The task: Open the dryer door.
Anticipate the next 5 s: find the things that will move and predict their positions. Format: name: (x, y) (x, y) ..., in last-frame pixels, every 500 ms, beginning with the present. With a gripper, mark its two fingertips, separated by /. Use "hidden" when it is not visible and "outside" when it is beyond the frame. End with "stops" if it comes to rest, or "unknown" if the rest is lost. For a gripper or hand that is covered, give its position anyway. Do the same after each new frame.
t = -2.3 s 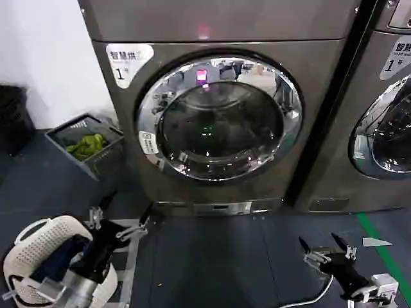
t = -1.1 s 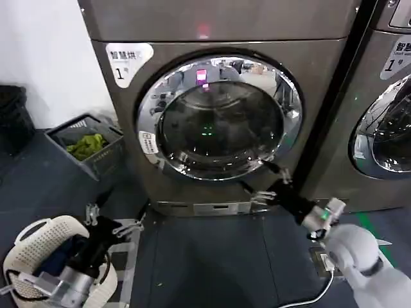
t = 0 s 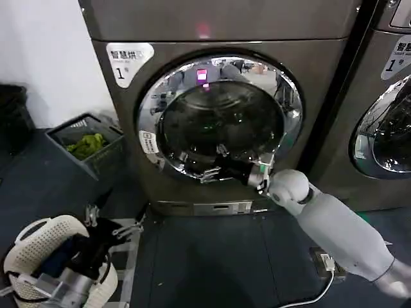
round chrome and glass dryer door: (220, 120) (220, 120) (220, 120) (220, 120) (220, 120) (220, 120) (219, 123) (219, 127) (219, 132) (223, 141) (231, 153)
left gripper: (113, 187)/(149, 201) (113, 187)/(149, 200) (113, 187)/(148, 200) (112, 186)/(148, 198) (109, 181)/(145, 194) (102, 172)/(137, 187) (91, 163)/(127, 176) (80, 153)/(117, 164) (69, 142)/(107, 151) (84, 147)/(118, 161) (109, 147)/(140, 166)
right gripper: (184, 171)/(204, 144) (169, 172)/(189, 145) (159, 169)/(179, 141) (152, 165)/(172, 138) (144, 163)/(163, 136) (137, 164)/(157, 136) (139, 176)/(156, 144) (144, 191)/(157, 155) (150, 206)/(158, 165) (166, 230)/(169, 180) (191, 255)/(187, 201)

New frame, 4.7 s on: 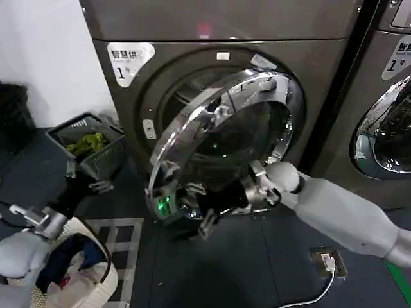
round chrome and glass dryer door: (225, 145) (235, 159) (247, 171) (262, 182) (266, 185) (285, 191) (320, 197) (347, 200) (356, 199) (361, 197) (367, 193)
left gripper: (89, 150)/(123, 164) (123, 146)/(151, 167) (153, 147)/(178, 174) (178, 155)/(203, 187) (202, 164)/(225, 202) (231, 168)/(255, 212) (268, 169)/(293, 215) (295, 169)/(322, 216) (317, 172)/(338, 218) (324, 175)/(345, 221) (342, 171)/(363, 216)
right gripper: (172, 239)/(173, 186) (204, 265)/(196, 210) (238, 282)/(223, 227) (275, 287)/(257, 234) (317, 255)/(301, 214) (344, 234)/(335, 200) outside outside outside outside outside

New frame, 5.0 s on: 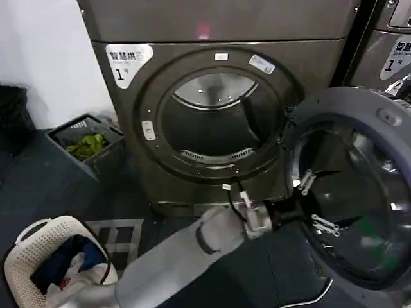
round chrome and glass dryer door: (367, 193) (378, 182) (380, 169) (373, 145) (374, 147) (374, 148) (376, 150) stops
left gripper: (342, 171)/(363, 216) (357, 158)/(380, 200) (353, 145)/(369, 181) (330, 137)/(343, 169) (330, 136)/(344, 169) (337, 139)/(352, 172) (348, 145)/(368, 182) (319, 159)/(338, 198) (256, 179)/(273, 215) (192, 200)/(207, 232) (144, 216)/(162, 240)

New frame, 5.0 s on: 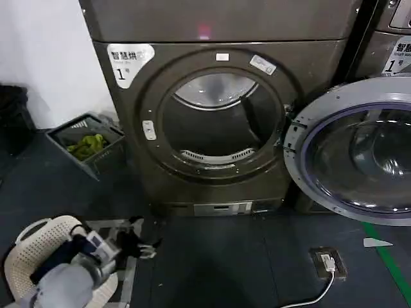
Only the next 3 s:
left gripper: (144, 216)/(162, 240) (96, 235)/(120, 244) (76, 253)/(93, 260) (68, 255)/(83, 257) (67, 256)/(82, 257) (66, 258)/(82, 258) (66, 260)/(82, 260)

